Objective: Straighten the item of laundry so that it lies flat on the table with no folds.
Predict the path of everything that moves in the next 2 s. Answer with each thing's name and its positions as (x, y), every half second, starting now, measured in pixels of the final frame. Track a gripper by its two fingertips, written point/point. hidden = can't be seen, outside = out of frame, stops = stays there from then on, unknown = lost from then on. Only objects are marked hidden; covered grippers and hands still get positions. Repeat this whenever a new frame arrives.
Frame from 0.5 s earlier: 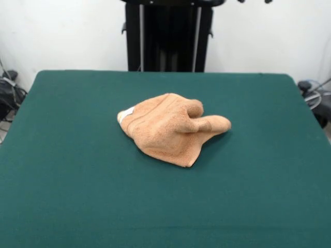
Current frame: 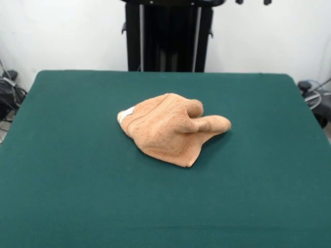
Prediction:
gripper: (265, 3)/(245, 3) (251, 14)/(230, 13) (240, 26)/(217, 25) (237, 40)/(214, 39) (242, 52)/(218, 52)

